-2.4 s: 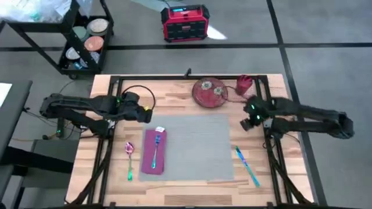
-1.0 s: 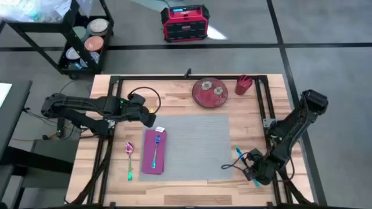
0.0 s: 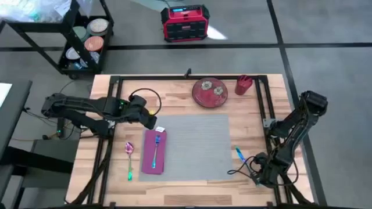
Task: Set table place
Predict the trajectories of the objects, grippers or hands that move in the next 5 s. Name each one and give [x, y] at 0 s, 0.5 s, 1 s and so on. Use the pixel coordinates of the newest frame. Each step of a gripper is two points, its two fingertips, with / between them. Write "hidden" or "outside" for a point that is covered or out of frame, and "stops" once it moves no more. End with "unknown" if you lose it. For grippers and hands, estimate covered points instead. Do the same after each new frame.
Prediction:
iridescent table knife: [248, 166] [244, 170] [241, 178] [241, 181] [241, 181] [241, 181] [241, 181] [241, 182] [241, 182] [240, 181] [241, 178]
left gripper: [151, 123]/[152, 120] [151, 125]/[152, 122] [153, 126]/[154, 122] [164, 136]/[165, 132] [171, 143]/[173, 139] stops
right gripper: [252, 177]/[255, 171] [242, 175]/[247, 171] [238, 181]/[241, 175] [240, 185]/[241, 176] [241, 185]/[241, 175] [241, 185]/[241, 176] [240, 185]/[240, 176] [241, 185]/[241, 177] [242, 186]/[242, 178] [241, 185]/[241, 178] [240, 180]/[241, 176]

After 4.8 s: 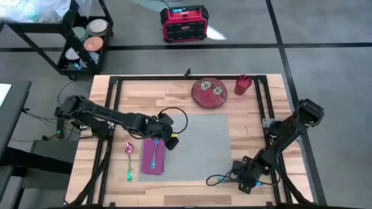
iridescent table knife: [239, 181] [240, 173] [237, 167] [238, 168] [237, 169] [226, 160] [221, 156] stops
grey placemat: [187, 147] [187, 147] [187, 147] [187, 147] [187, 147] [179, 145] stops
folded purple napkin: [154, 152] [154, 152] [154, 152] [154, 152] [154, 152] [148, 150] stops
iridescent fork: [156, 152] [156, 152] [156, 152] [156, 152] [156, 152] [149, 150] stops
left gripper: [171, 143]/[173, 139] [174, 144]/[176, 140] [177, 145]/[179, 141] [177, 146]/[178, 142] [176, 145]/[178, 142] [176, 146]/[178, 142] [178, 147]/[180, 143] [186, 151]/[187, 148] [188, 153]/[190, 150] stops
right gripper: [240, 183]/[241, 178] [238, 175]/[238, 170] [231, 167]/[230, 159] [243, 176]/[242, 166] [238, 178]/[236, 169] [227, 166]/[224, 161] [223, 160]/[220, 155] [223, 155]/[219, 150] [223, 152]/[220, 147] [224, 151]/[221, 146] [224, 147]/[220, 143]

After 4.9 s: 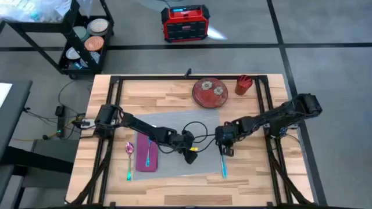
iridescent table knife: [222, 157] [221, 156] [221, 156] [221, 156] [220, 155] [220, 150] stops
folded purple napkin: [147, 150] [147, 150] [147, 150] [147, 150] [147, 150] [147, 157] [146, 161] stops
iridescent fork: [149, 150] [149, 150] [149, 150] [149, 150] [149, 150] [149, 156] [148, 160] stops
right gripper: [224, 149]/[220, 145] [222, 140]/[219, 135] [223, 144]/[219, 138] [223, 147]/[219, 142] [221, 145]/[217, 141] [219, 139]/[214, 135] [217, 135]/[213, 132] [217, 137]/[212, 133] [216, 137]/[211, 133] [214, 133]/[210, 129] [220, 135]/[214, 131]

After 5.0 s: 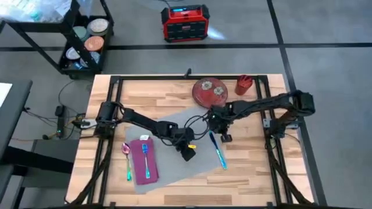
iridescent table knife: [217, 150] [217, 150] [217, 150] [217, 150] [216, 150] [217, 151] [218, 151] [218, 151] [215, 144] stops
right gripper: [220, 135]/[214, 131] [222, 145]/[216, 140] [221, 145]/[216, 141] [221, 145]/[215, 142] [220, 146]/[215, 142] [222, 150]/[216, 146] [223, 155]/[218, 153] [222, 155]/[218, 154] [218, 145]/[214, 145] [219, 143]/[214, 140] [219, 143]/[214, 141]

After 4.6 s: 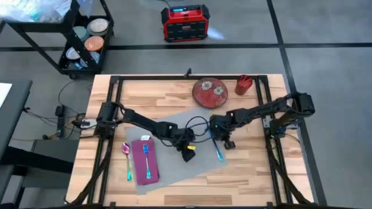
iridescent table knife: [214, 142] [213, 142] [212, 142] [211, 143] [210, 143] [207, 145] stops
right gripper: [220, 143]/[214, 140] [219, 144]/[214, 141] [218, 144]/[213, 142] [218, 147]/[213, 144] [219, 154]/[214, 151] [216, 152]/[212, 150] [209, 143]/[205, 140] [208, 145]/[203, 142] [205, 136]/[201, 134] [206, 142]/[201, 139] [204, 139]/[199, 138]

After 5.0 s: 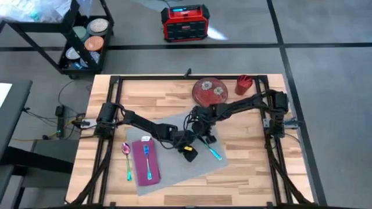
iridescent table knife: [206, 145] [204, 140] [205, 136] [205, 135] [205, 135] [205, 135] [204, 136] [210, 142] [214, 147] stops
grey placemat: [176, 150] [176, 150] [176, 150] [176, 150] [176, 150] [176, 150] [175, 151] [180, 153] [184, 154] stops
left gripper: [187, 153]/[189, 150] [188, 153]/[189, 150] [188, 153]/[190, 150] [188, 153]/[190, 150] [188, 153]/[190, 150] [180, 150]/[183, 147] [166, 153]/[169, 151] [163, 156]/[165, 154] [155, 158]/[158, 156] [139, 163]/[144, 158] [134, 171]/[143, 165]
right gripper: [204, 139]/[199, 138] [204, 135]/[199, 135] [205, 131]/[201, 131] [209, 130]/[205, 129] [215, 129]/[210, 127] [215, 130]/[210, 127] [213, 133]/[209, 131] [218, 140]/[214, 138] [228, 141]/[224, 138] [240, 132]/[237, 128] [245, 130]/[242, 125]

